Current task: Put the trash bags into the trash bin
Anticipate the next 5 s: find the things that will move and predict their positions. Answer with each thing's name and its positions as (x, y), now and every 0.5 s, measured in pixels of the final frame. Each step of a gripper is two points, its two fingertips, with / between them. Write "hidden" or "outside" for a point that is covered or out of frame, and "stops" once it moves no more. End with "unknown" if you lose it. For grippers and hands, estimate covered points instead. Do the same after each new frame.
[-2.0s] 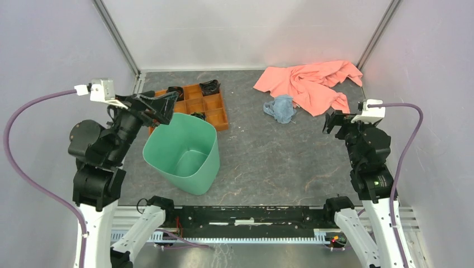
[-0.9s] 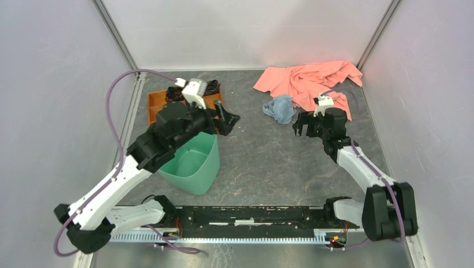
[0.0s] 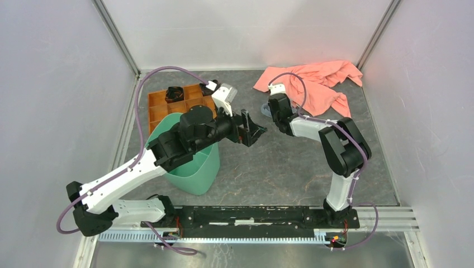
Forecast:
light blue plastic trash bag: (278, 110) (277, 122) (282, 137) (285, 139) (285, 140) (274, 143) (260, 150) (257, 154) (257, 158) (267, 160) (274, 147)
robot's left gripper: (248, 119)/(266, 128) (253, 125)/(271, 133) (253, 133)/(270, 140) (261, 136)/(274, 139) (271, 138)/(271, 138) (259, 130)/(259, 130) (260, 130)/(260, 130) (267, 134)/(267, 134) (272, 138)/(272, 138) (262, 137)/(278, 141) (248, 130)/(266, 134)
robot's right gripper: (279, 111)/(285, 110) (286, 132)/(286, 132) (288, 145)/(288, 145) (290, 147)/(290, 147) (293, 147)/(293, 147) (294, 150)/(295, 150) (281, 160)/(297, 150) (273, 157)/(285, 140) (264, 153)/(273, 137) (277, 143)/(277, 143) (285, 141)/(285, 141)

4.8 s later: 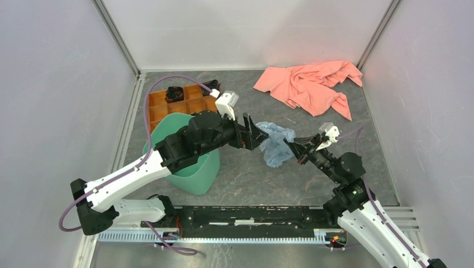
light blue plastic trash bag: (276, 143) (273, 153) (275, 147) (267, 136) (277, 140) (285, 148) (289, 155) (285, 158) (278, 158) (265, 157) (257, 158)
robot's left gripper: (250, 130)/(268, 135) (251, 133)/(266, 136) (256, 134)/(256, 134) (235, 122)/(235, 122) (248, 129)/(248, 129) (244, 131)/(263, 137) (268, 142)/(281, 148) (283, 147)/(294, 140) (285, 136)/(286, 135) (276, 140)/(276, 140) (271, 150)/(271, 150)
robot's right gripper: (284, 138)/(284, 138) (287, 142)/(287, 142) (294, 141)/(294, 141) (311, 136)/(311, 136) (310, 136)/(310, 136) (314, 133)/(314, 133) (297, 133)/(297, 133) (288, 139)/(288, 139) (283, 147)/(283, 147) (287, 153)/(297, 144) (302, 139)/(318, 136)

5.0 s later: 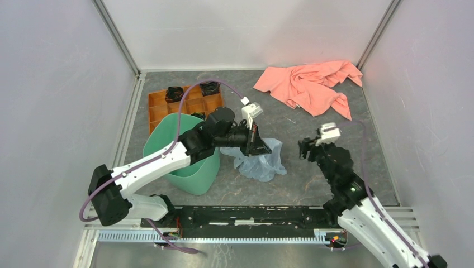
light blue plastic trash bag: (257, 158) (258, 165) (257, 170) (258, 170) (260, 170) (294, 102) (287, 124) (285, 112) (289, 95) (277, 116) (282, 109)
robot's left gripper: (271, 151)/(271, 151) (271, 158)/(271, 158) (269, 160)/(269, 160) (270, 161)/(270, 161) (272, 164)/(272, 164) (272, 113)/(272, 113) (256, 141)/(256, 141) (250, 94)/(250, 94) (255, 87)/(255, 87) (249, 108)/(249, 108) (249, 105)/(249, 105)
robot's right gripper: (299, 141)/(315, 137) (286, 157)/(301, 151) (277, 162)/(287, 156) (276, 163)/(285, 157) (277, 161)/(278, 161) (315, 89)/(315, 89) (297, 147)/(297, 147) (340, 112)/(340, 112) (320, 86)/(320, 86) (300, 152)/(300, 152) (339, 125)/(339, 125)

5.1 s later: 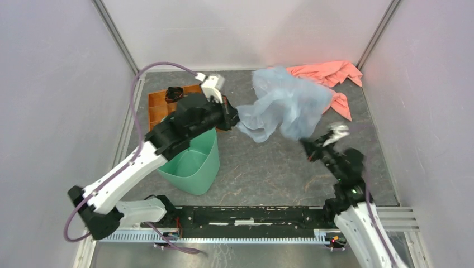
light blue plastic trash bag: (286, 103) (258, 137) (265, 143) (274, 130) (262, 133) (262, 132) (278, 124) (281, 139) stops
robot's left gripper: (245, 114)/(245, 114) (234, 115)/(234, 115) (245, 117)/(245, 117) (243, 123)/(243, 123) (241, 132)/(241, 132) (242, 132)/(242, 132) (252, 116)/(252, 116) (253, 127)/(253, 127) (248, 131)/(248, 131) stops
robot's right gripper: (300, 138)/(300, 138) (316, 123)/(316, 123) (303, 143)/(303, 143) (285, 160)/(291, 155) (289, 145)/(303, 139) (268, 132)/(276, 128) (300, 115)/(300, 115) (269, 164)/(280, 154) (284, 140)/(303, 131) (288, 151)/(302, 147) (292, 154)/(301, 151)

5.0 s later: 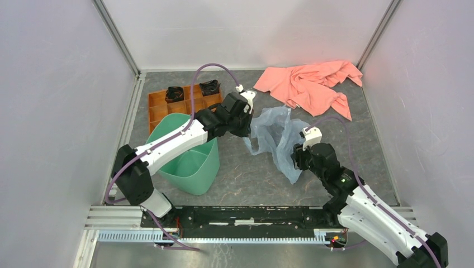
light blue plastic trash bag: (279, 139) (281, 138) (281, 137) (309, 69) (302, 76) (310, 77) (328, 96) (316, 91) (302, 82) (274, 126) (259, 135)
robot's left gripper: (250, 132)/(250, 132) (249, 131)/(249, 131) (246, 124)/(246, 124) (228, 74)/(228, 74) (252, 90)/(252, 90) (241, 100)/(241, 100) (220, 63)/(220, 63) (245, 126)/(245, 126) (235, 93)/(235, 93) (231, 103)/(231, 103) (263, 112)/(263, 112)
robot's right gripper: (291, 155)/(300, 152) (297, 152)/(298, 151) (311, 146)/(311, 146) (383, 104)/(383, 104) (325, 94)/(325, 94) (299, 144)/(299, 144) (395, 101)/(395, 101) (306, 135)/(306, 135) (302, 126)/(302, 126) (327, 112)/(327, 112) (296, 123)/(296, 123)

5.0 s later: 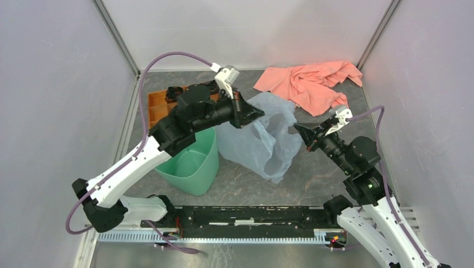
light blue plastic trash bag: (259, 135) (262, 137) (263, 138) (263, 139) (264, 139) (268, 137) (273, 136) (298, 133) (320, 116) (305, 109) (263, 105)
green plastic trash bin: (184, 153) (184, 153) (184, 153) (184, 153) (184, 153) (184, 153) (185, 152) (199, 149) (232, 143) (243, 141) (242, 141)
robot's left gripper: (264, 112)/(264, 112) (273, 119)/(273, 119) (276, 122)/(276, 122) (279, 124)/(279, 124) (282, 123)/(285, 124) (233, 114)/(253, 119) (212, 137)/(227, 140) (231, 141)/(231, 141) (272, 134)/(273, 134) (252, 121)/(269, 128) (189, 113)/(205, 120)
robot's right gripper: (295, 123)/(295, 123) (283, 133)/(283, 133) (277, 138)/(285, 130) (270, 142)/(282, 132) (275, 137)/(280, 134) (291, 132)/(291, 132) (294, 131)/(294, 131) (324, 114)/(324, 114) (343, 104)/(343, 104) (332, 88)/(332, 88) (296, 79)/(296, 79)

